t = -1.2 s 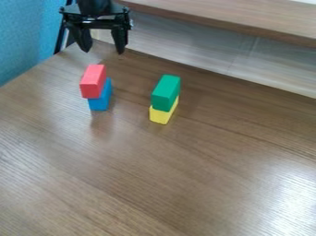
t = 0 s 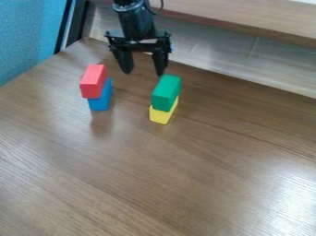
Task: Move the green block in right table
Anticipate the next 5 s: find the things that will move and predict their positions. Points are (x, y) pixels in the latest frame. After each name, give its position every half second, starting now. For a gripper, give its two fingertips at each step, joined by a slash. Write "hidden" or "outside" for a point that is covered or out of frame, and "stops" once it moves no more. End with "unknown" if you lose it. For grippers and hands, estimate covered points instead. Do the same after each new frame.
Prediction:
green block: (166, 93) (164, 92) (163, 92) (162, 94) (163, 103) (165, 118) (167, 137) (175, 165) (180, 177) (181, 186) (182, 195)
black robot gripper: (128, 73)/(160, 76) (135, 83)/(164, 86) (142, 92)/(168, 96) (147, 101)/(171, 105) (149, 108)/(173, 115) (150, 121)/(174, 130) (151, 138)/(176, 150) (158, 163)/(183, 180) (162, 174)/(190, 194) (162, 181)/(192, 204) (162, 187)/(194, 215)

